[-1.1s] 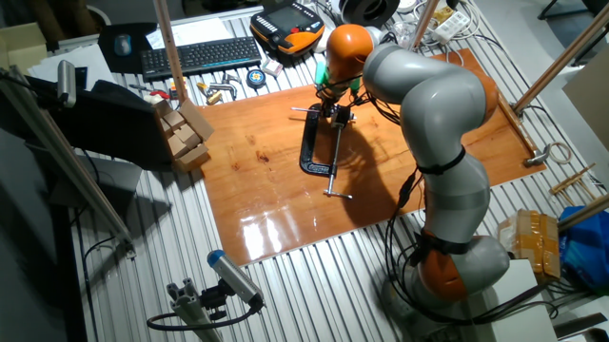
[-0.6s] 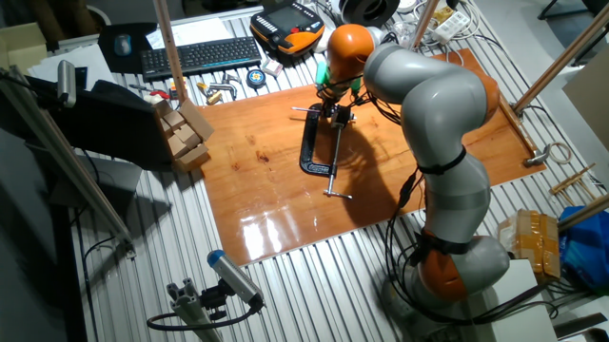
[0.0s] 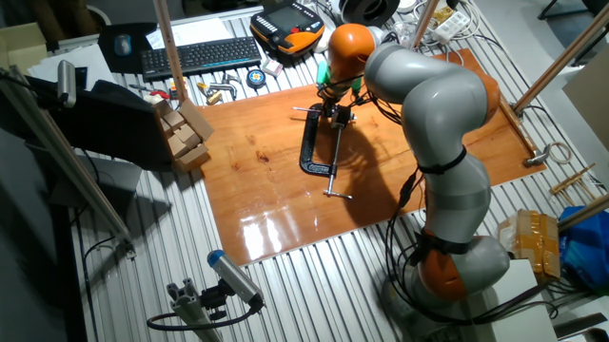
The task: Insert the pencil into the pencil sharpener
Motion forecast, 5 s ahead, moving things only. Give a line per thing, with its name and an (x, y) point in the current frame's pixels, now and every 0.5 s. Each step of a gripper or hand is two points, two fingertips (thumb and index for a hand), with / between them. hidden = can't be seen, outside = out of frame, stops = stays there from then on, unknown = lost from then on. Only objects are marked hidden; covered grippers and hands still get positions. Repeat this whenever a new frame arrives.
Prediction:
gripper: (322, 113)/(322, 114) (323, 113)/(323, 114) (325, 112)/(325, 114) (326, 113)/(326, 114) (327, 113)/(327, 115) (328, 113)/(328, 115) (328, 112)/(327, 117) (328, 107)/(327, 119) (325, 100)/(326, 115) (320, 99)/(321, 105) (323, 103)/(323, 103)

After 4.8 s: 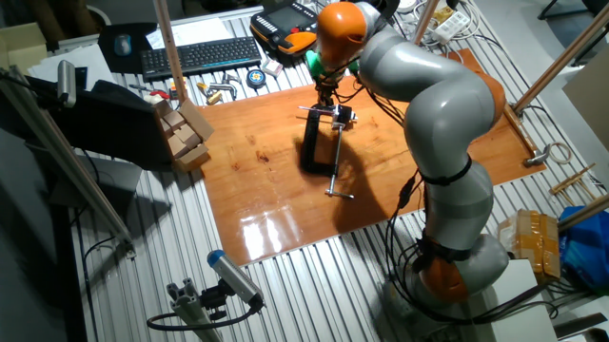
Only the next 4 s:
human hand: outside outside outside (211, 13)/(226, 10) (209, 13)/(224, 11) (209, 13)/(225, 11) (212, 21)/(226, 19) (216, 34)/(228, 34) (220, 48)/(229, 49)
gripper: (320, 101)/(320, 103) (331, 101)/(331, 101) (339, 101)/(339, 101) (340, 101)/(340, 101) (339, 101)/(339, 101) (347, 105)/(347, 105) (357, 108)/(357, 108) stops

